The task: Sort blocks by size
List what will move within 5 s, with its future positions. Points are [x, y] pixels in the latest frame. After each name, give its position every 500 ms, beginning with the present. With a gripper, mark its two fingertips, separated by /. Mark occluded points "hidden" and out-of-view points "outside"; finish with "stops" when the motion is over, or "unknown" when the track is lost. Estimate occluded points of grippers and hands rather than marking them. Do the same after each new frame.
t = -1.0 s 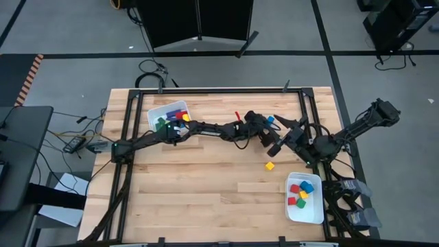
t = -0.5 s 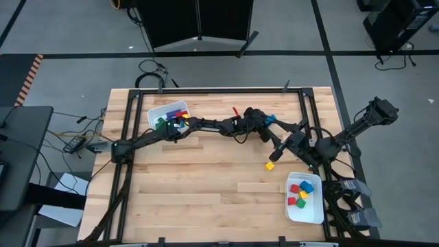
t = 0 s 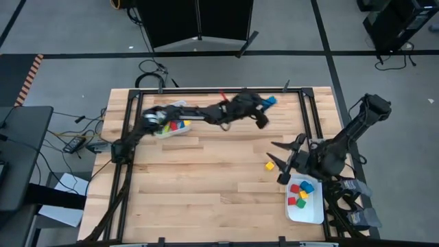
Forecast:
blue rectangular block: [268, 104] [232, 112] [196, 120] [167, 127] hidden [167, 127] stops
small yellow cube: [270, 165] hidden hidden hidden hidden hidden [299, 188] hidden [297, 196] stops
robot's left gripper: [266, 100]/[270, 105] [196, 107]/[200, 111] [166, 116]/[172, 119] [173, 111]/[185, 120] [167, 111]/[175, 120] [169, 127]/[173, 135] [174, 143]/[174, 151] [174, 150]/[174, 156] [175, 148]/[175, 148] [176, 146]/[176, 146] [172, 145]/[172, 145]
robot's right gripper: [267, 153]/[271, 142] [254, 159]/[258, 150] [251, 163]/[256, 153] [264, 173]/[271, 160] [267, 171]/[273, 163] [268, 171]/[270, 165] [302, 196]/[303, 189] [277, 182]/[280, 171] [253, 159]/[253, 159] [263, 153]/[263, 153] [271, 150]/[271, 150]

